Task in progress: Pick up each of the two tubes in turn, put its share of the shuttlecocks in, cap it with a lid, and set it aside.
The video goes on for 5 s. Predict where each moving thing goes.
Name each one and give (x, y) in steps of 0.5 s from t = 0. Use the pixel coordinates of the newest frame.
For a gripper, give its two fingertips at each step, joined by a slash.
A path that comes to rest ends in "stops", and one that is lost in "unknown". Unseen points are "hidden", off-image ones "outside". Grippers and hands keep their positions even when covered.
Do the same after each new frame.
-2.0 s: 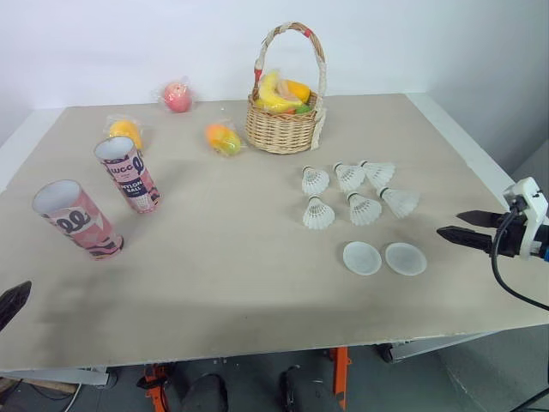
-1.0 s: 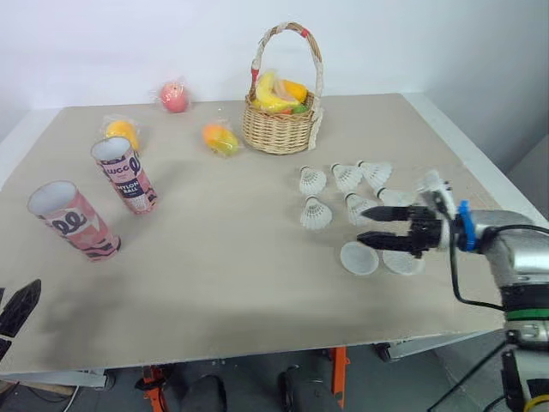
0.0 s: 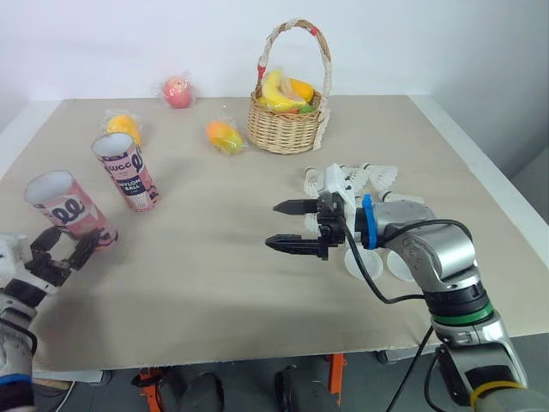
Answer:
pink patterned tube: (72, 212) (75, 209) (75, 212) (130, 244) (160, 248) (164, 253) (166, 254) (169, 256) (170, 257) (180, 255) (190, 248)
pink tube with navy label: (127, 172) (127, 172) (127, 172) (127, 169) (122, 169) (123, 169) (123, 169) (123, 169) (123, 170) (127, 169) (137, 167)
white shuttlecock: (319, 215) (319, 215) (319, 215) (322, 214) (319, 213) (318, 213) (310, 213) (301, 213) (262, 198) (236, 206) (219, 223)
left gripper: (63, 225)/(101, 228) (72, 216)/(114, 220) (74, 217)/(110, 222) (127, 245)/(138, 273) (151, 246)/(161, 278) (153, 251)/(162, 283) (157, 253)/(165, 285) (160, 255)/(168, 286) (160, 255)/(170, 287) (170, 252)/(179, 285) (181, 247)/(189, 277)
right gripper: (273, 209)/(265, 242) (280, 208)/(269, 241) (282, 204)/(271, 238) (305, 224)/(289, 251) (315, 217)/(289, 237) (318, 213)/(290, 230) (311, 215)/(291, 227) (303, 218)/(292, 225) (266, 208)/(262, 214) (244, 218)/(242, 223) (223, 219)/(228, 236)

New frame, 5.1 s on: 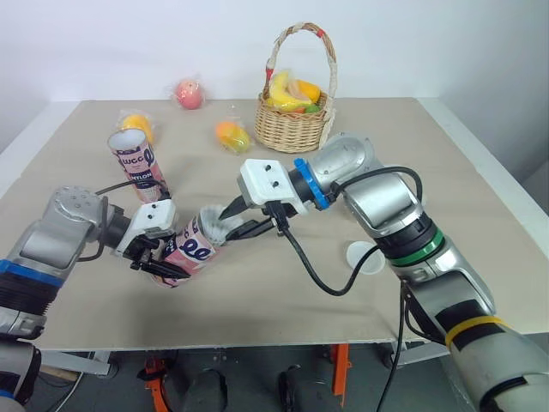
pink patterned tube: (192, 246) (207, 227) (201, 235) (204, 238) (208, 241) (212, 245) (210, 244) (209, 244) (212, 246) (214, 253) (214, 253)
pink tube with navy label: (139, 167) (136, 166) (129, 166) (127, 166) (125, 167) (123, 167) (123, 168) (123, 168) (126, 167) stops
white shuttlecock: (215, 227) (214, 219) (205, 230) (208, 233) (212, 236) (215, 239) hidden hidden hidden hidden hidden
white shuttlecock: hidden (325, 179) (319, 176) (316, 175) (312, 175) (309, 174) (276, 190) (245, 207) (222, 233) (225, 241) (225, 241)
left gripper: (183, 245)/(190, 276) (198, 226)/(207, 257) (193, 233)/(201, 264) (196, 237)/(204, 268) (200, 240)/(208, 271) (203, 244)/(212, 275) (201, 243)/(210, 274) (200, 243)/(209, 274) (203, 245)/(212, 277) (205, 251)/(213, 283) (205, 251)/(214, 284)
right gripper: (219, 218)/(226, 239) (257, 149)/(253, 182) (311, 172)/(287, 191) (309, 173)/(290, 188) (307, 174)/(293, 184) (305, 175)/(297, 180) (281, 196)/(276, 200) (264, 208)/(263, 217) (277, 185)/(280, 221) (356, 214)/(338, 230) (365, 204)/(345, 220)

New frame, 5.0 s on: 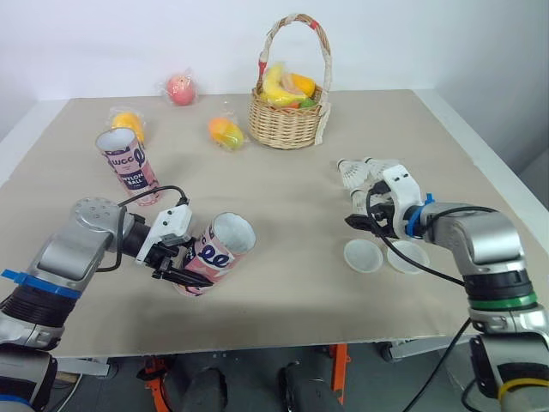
pink patterned tube: (214, 253) (214, 253) (214, 253) (214, 253) (215, 252) (215, 251) (216, 250) (216, 250) (214, 251) (231, 244) (248, 236)
white shuttlecock: (365, 205) (365, 205) (355, 198) (317, 194) (281, 203) (255, 217) (229, 232) (226, 237) hidden hidden (256, 216)
left gripper: (205, 251)/(214, 284) (205, 251)/(214, 284) (205, 251)/(214, 284) (205, 251)/(214, 284) (205, 251)/(214, 283) (206, 249)/(214, 281) (207, 248)/(214, 280) (207, 248)/(214, 280) (205, 249)/(213, 281) (228, 243)/(236, 274) (250, 237)/(259, 267)
right gripper: (365, 204)/(345, 220) (356, 197)/(335, 212) (349, 199)/(339, 206) (319, 203)/(315, 208) (288, 205)/(285, 211) (265, 202)/(263, 211) (243, 200)/(242, 210) (218, 228)/(223, 237) (212, 235)/(217, 242) (274, 228)/(279, 246) (337, 221)/(341, 249)

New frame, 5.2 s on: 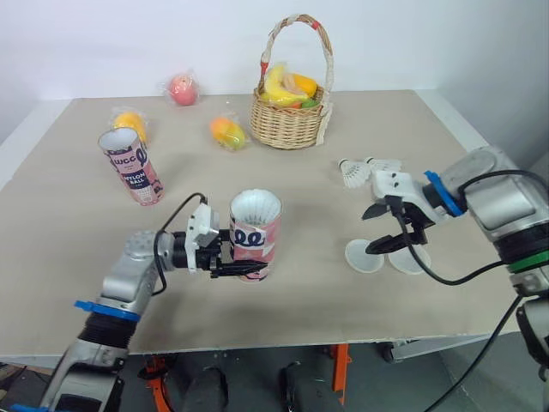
pink patterned tube: (255, 233) (260, 239) (258, 236) (257, 237) (254, 241) (252, 242) (251, 243) (251, 245) (249, 246) stops
white shuttlecock: (256, 216) (261, 226) (259, 223) (257, 225) (254, 229) hidden hidden hidden hidden hidden hidden
round white plastic lid: (365, 256) (366, 257) (354, 238) (319, 208) (275, 207) (253, 210) (249, 214) (250, 220) (249, 223) stops
left gripper: (259, 235)/(269, 264) (266, 239)/(275, 266) (265, 237)/(275, 262) (263, 238)/(273, 264) (260, 240)/(270, 267) (259, 241)/(268, 269) (258, 242)/(267, 270) (257, 244)/(266, 273) (256, 246)/(265, 275) stops
right gripper: (362, 218)/(365, 251) (359, 232)/(360, 252) (346, 219)/(346, 225) (311, 186)/(310, 193) (266, 187)/(267, 194) (240, 190)/(242, 196) (235, 193)/(237, 199) (236, 200)/(239, 206) (232, 200)/(242, 221) (229, 208)/(237, 224) (227, 216)/(232, 226)

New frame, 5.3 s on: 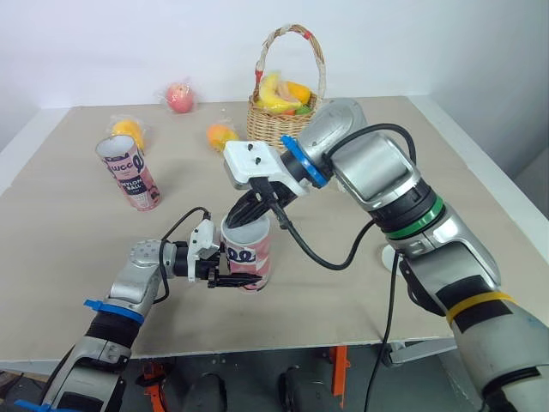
pink patterned tube: (246, 251) (248, 251) (252, 248) (252, 246) (251, 246) (250, 246) (248, 246) (241, 245) (265, 218) (343, 202) (432, 190)
round white plastic lid: (245, 227) (247, 229) (252, 227) (252, 226) (250, 226) (249, 225) (247, 225) (240, 224) (265, 192) (351, 175) (451, 164)
left gripper: (253, 249)/(262, 278) (254, 250)/(263, 279) (257, 247)/(266, 280) (254, 243)/(261, 285) (214, 248)/(219, 287) (188, 245)/(194, 287) (184, 235)/(192, 282) (181, 233)/(191, 280) (211, 211)/(221, 256) (236, 194)/(248, 235) (257, 180)/(272, 216)
right gripper: (226, 221)/(229, 227) (241, 216)/(245, 226) (277, 188)/(282, 218) (300, 214)/(299, 254) (313, 230)/(310, 268) (296, 239)/(293, 276) (261, 242)/(258, 278) (245, 242)/(240, 278) (267, 221)/(259, 245) (336, 207)/(323, 227) (414, 196)/(396, 214)

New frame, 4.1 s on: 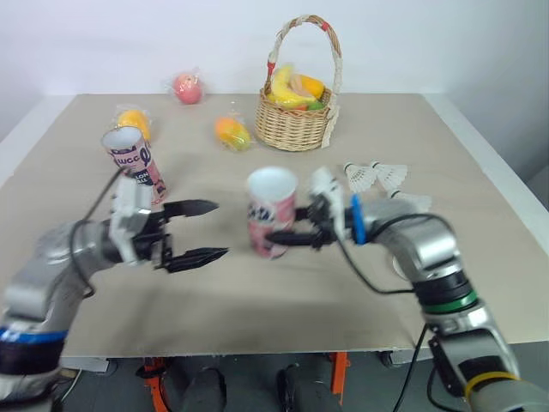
pink patterned tube: (271, 211) (361, 200) (450, 188) (504, 182) (497, 180) (493, 180) (498, 181) (499, 180) (501, 180) (498, 178) (496, 177)
pink tube with navy label: (135, 166) (135, 166) (135, 167) (138, 167) (138, 167) (139, 166) (142, 164) (140, 160) (136, 153) (163, 149) (179, 207)
round white plastic lid: (272, 184) (371, 173) (471, 162) (532, 157) (524, 156) (520, 156) (525, 158) (526, 157) (529, 156) (526, 154) (523, 153)
left gripper: (219, 205)/(229, 250) (240, 191)/(253, 231) (262, 177)/(277, 212) (274, 171)/(292, 203) (199, 187)/(228, 202) (131, 196)/(169, 198) (124, 189)/(160, 189) (134, 179)/(170, 180) (132, 171)/(165, 172) (156, 165)/(176, 184) (169, 215)/(178, 243)
right gripper: (273, 215)/(265, 237) (351, 205)/(338, 224) (430, 194)/(410, 211) (497, 198)/(469, 213) (406, 191)/(382, 211) (320, 186)/(302, 210) (305, 188)/(287, 215) (308, 182)/(288, 212) (314, 183)/(293, 212) (353, 182)/(324, 201) (362, 175)/(333, 189)

